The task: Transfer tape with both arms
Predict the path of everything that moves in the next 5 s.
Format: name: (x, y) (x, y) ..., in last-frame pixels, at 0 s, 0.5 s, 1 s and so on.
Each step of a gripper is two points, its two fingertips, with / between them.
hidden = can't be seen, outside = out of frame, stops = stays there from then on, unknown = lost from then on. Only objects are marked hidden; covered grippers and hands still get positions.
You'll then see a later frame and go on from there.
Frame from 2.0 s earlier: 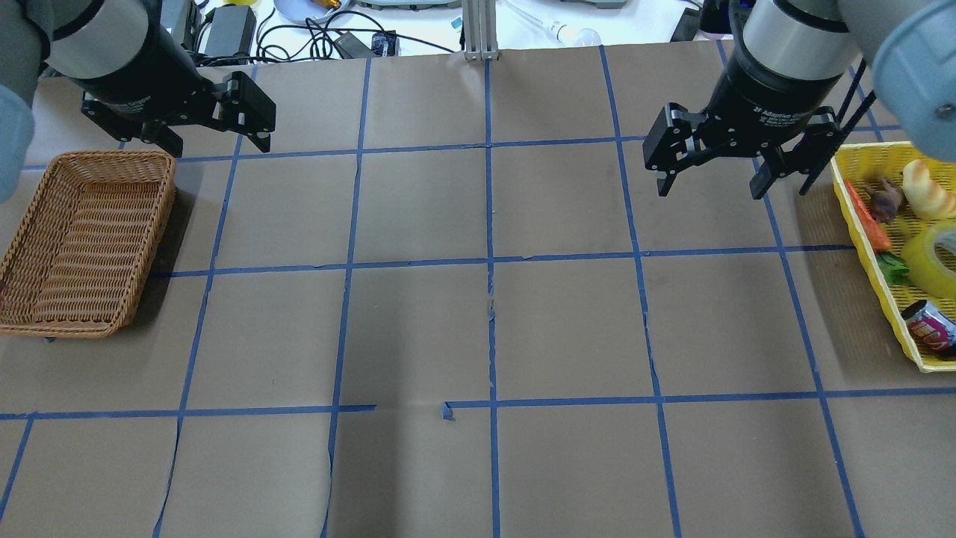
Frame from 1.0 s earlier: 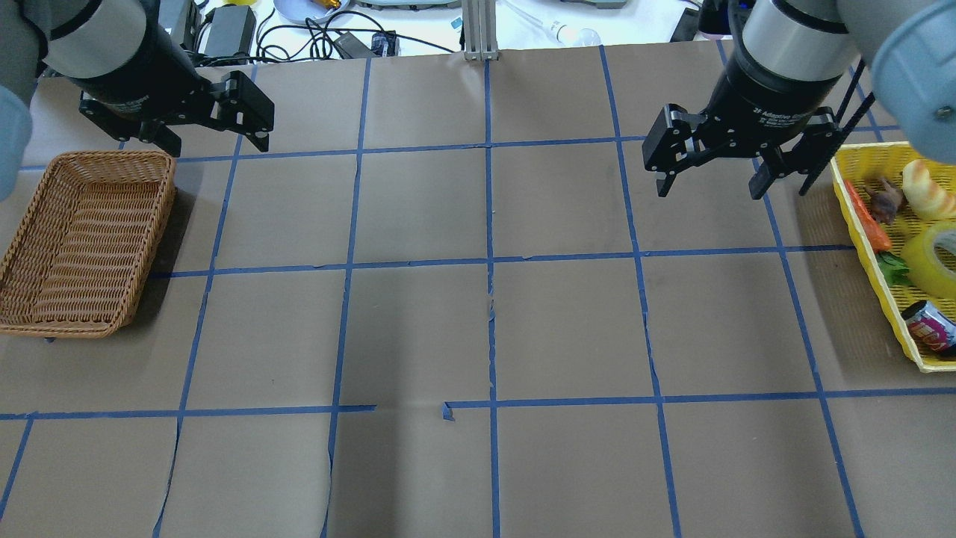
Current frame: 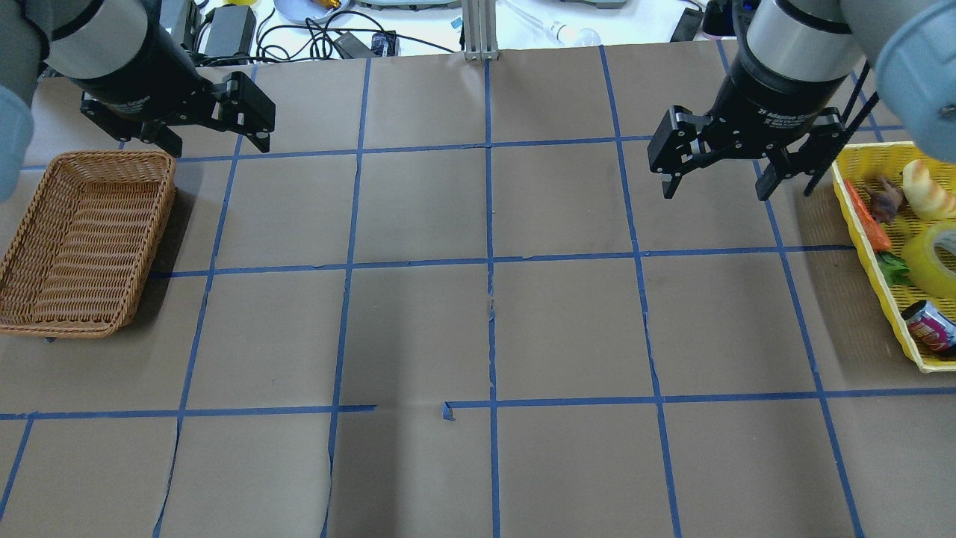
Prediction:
robot's right gripper: (670, 192)/(756, 194) (671, 192)/(757, 194) (671, 192)/(757, 194) (672, 191)/(759, 193) (699, 173)/(785, 173) (849, 145)/(934, 149) (922, 164)/outside (899, 193)/outside (901, 218)/outside (905, 230)/outside (934, 229)/(949, 233)

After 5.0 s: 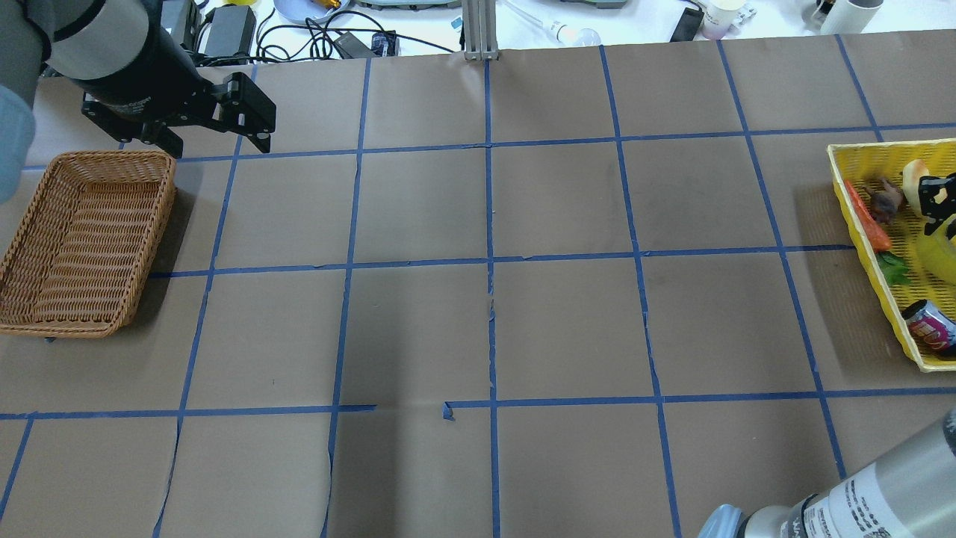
yellow tape roll: (947, 250) (938, 220) (838, 185) (648, 188) (534, 214) (496, 234) (490, 239) stops
robot's left gripper: (184, 151)/(264, 145) (184, 151)/(264, 145) (184, 151)/(264, 145) (184, 152)/(264, 146) (184, 149)/(263, 143) (188, 159)/(267, 153) (187, 160)/(266, 154) (222, 159)/(295, 150) (339, 173)/(400, 164) (424, 207)/(477, 198) (442, 239)/(485, 232)
robot's right gripper: (935, 229)/(950, 233) (932, 200)/(948, 204) (761, 160)/(776, 165) (573, 162)/(584, 168) (489, 195)/(497, 202) (469, 217)/(477, 223) (460, 194)/(490, 213) (552, 123)/(616, 143) (686, 133)/(773, 133) (696, 172)/(779, 170) (692, 177)/(774, 174)

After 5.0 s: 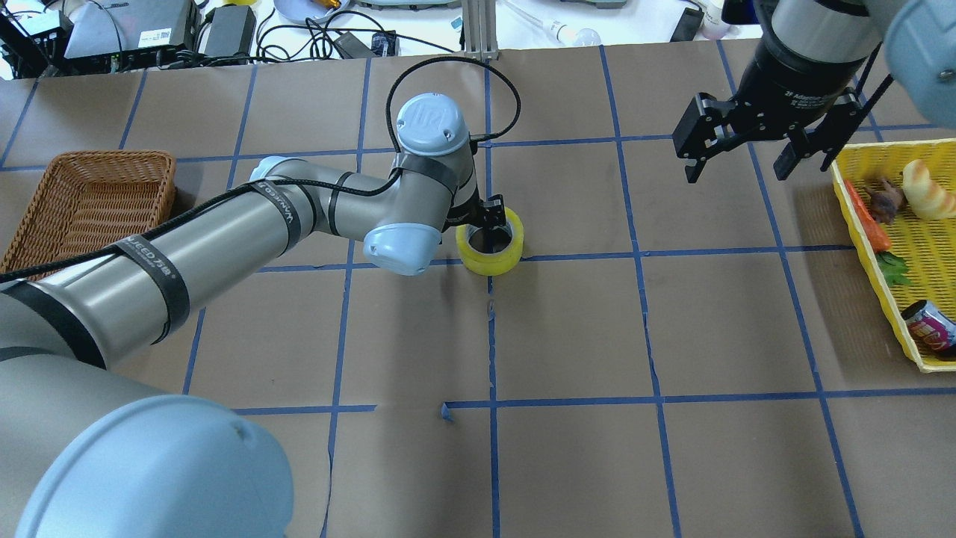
yellow tape roll: (490, 239) (493, 236) (403, 179) (242, 164) (151, 186) (105, 218) (96, 230) (102, 237) stops
robot's left gripper: (442, 239)/(485, 233) (458, 240)/(470, 238) (380, 188)/(394, 186) (205, 160)/(218, 160) (63, 192)/(76, 193) (60, 221)/(70, 222) (71, 225)/(82, 226) (73, 187)/(112, 193) (174, 164)/(222, 165) (209, 143)/(270, 140) (196, 133)/(275, 129)
robot's right gripper: (692, 177)/(774, 174) (685, 185)/(766, 183) (684, 195)/(765, 193) (683, 196)/(763, 194) (680, 199)/(760, 196) stops

